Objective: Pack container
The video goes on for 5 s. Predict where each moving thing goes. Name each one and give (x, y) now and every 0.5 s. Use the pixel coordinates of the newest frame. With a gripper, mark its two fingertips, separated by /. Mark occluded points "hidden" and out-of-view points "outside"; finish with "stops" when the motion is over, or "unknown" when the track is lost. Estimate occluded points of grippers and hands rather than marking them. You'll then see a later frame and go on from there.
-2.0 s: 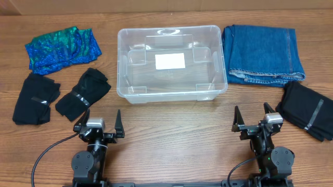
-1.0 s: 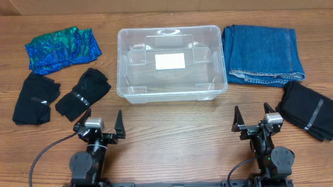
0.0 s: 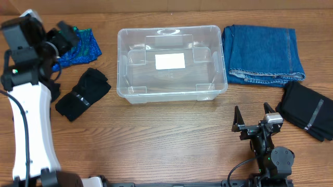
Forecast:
blue-green sequin cloth: (63, 50) (63, 50) (63, 50) (63, 50) (63, 50) (63, 50) (66, 48) (75, 42) (96, 25) (154, 17) (170, 30)
robot's left gripper: (50, 45)/(72, 26) (49, 59)/(68, 42) (59, 63)/(68, 43) (72, 65)/(82, 53) (64, 64)/(83, 53) (69, 40)/(91, 41) (74, 53)/(89, 54) (82, 51)/(82, 51) (83, 6)/(83, 6) outside (152, 13)/(152, 13)

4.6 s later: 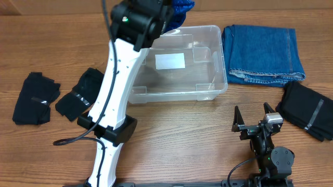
blue-green sequin cloth: (168, 16) (170, 34) (173, 53) (176, 71) (171, 70) (167, 68) (164, 66) stops
narrow black taped garment: (83, 94) (83, 94) (83, 94) (83, 94) (83, 94) (83, 94) (83, 94) (83, 94) (83, 95) (95, 59) (127, 33)
robot's left gripper: (150, 4)/(150, 4) (153, 15)/(153, 15) (161, 12)/(174, 24) (177, 56)/(184, 62) (170, 68)/(177, 73) (149, 51)/(162, 60) (113, 30)/(137, 38) (67, 87)/(93, 85) (85, 80)/(102, 82) (90, 65)/(90, 65) (138, 1)/(139, 1)

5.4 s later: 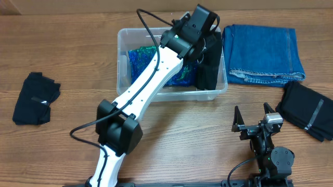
narrow black taped garment: (209, 61) (204, 66) stops
folded black taped garment: (36, 99) (36, 99) (36, 99) (36, 99) (36, 99) (36, 99) (36, 99) (38, 97) (88, 30) (163, 52) (193, 62)
robot's left gripper: (206, 42)/(207, 41) (206, 42)/(229, 29) (147, 40)/(177, 41) (61, 62)/(93, 53) (31, 92)/(58, 81) (28, 96)/(55, 92) (30, 96)/(50, 93) (49, 92)/(49, 92) (80, 20)/(81, 19) (186, 34)/(187, 33) (197, 51)/(208, 47)

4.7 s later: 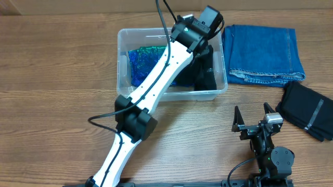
large black taped garment: (308, 110) (308, 110) (308, 110) (308, 110) (308, 110) (308, 110) (308, 110) (308, 110) (308, 111) (302, 107) (284, 94)
robot's left gripper: (191, 49)/(191, 49) (200, 48)/(216, 43) (201, 52)/(203, 52) (191, 39)/(203, 39) (90, 26)/(116, 13) (50, 30)/(77, 16) stops
robot's right gripper: (237, 107)/(266, 104) (237, 107)/(266, 104) (237, 107)/(266, 104) (237, 107)/(266, 104) (238, 107)/(267, 103) (244, 107)/(274, 105) (245, 90)/(273, 94) (303, 109)/(306, 135) (302, 114)/(303, 125) (301, 119)/(301, 120) (300, 91)/(301, 91)

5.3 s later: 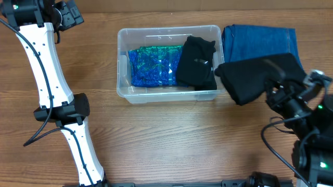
large black taped garment: (261, 78) (178, 63) (163, 60) (158, 62) stops
folded blue jeans: (262, 55) (262, 55) (262, 55) (262, 55) (262, 55) (262, 55) (262, 55) (262, 53) (261, 49) (260, 42) (211, 45)
robot's right gripper: (269, 77)/(270, 78) (184, 57)/(184, 58) (162, 44)/(163, 45) (138, 54)/(160, 64) (225, 45)/(252, 57) (247, 65)/(259, 86) (244, 65)/(253, 80) (243, 65)/(253, 85) (247, 71)/(248, 72) (275, 52)/(276, 53) (195, 36)/(197, 36)

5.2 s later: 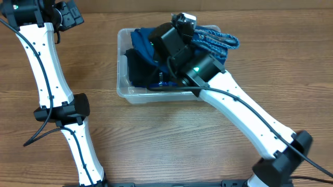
folded blue jeans: (182, 48) (174, 57) (172, 61) stops
robot's right gripper: (170, 40)/(172, 40) (145, 48)/(163, 51) (143, 86)/(163, 86) (183, 75)/(198, 76) (149, 79)/(168, 76) (166, 63)/(193, 62) (258, 41)/(290, 51) (285, 37)/(321, 47) (254, 97)/(282, 99) (243, 104)/(269, 105) (243, 104)/(272, 104)

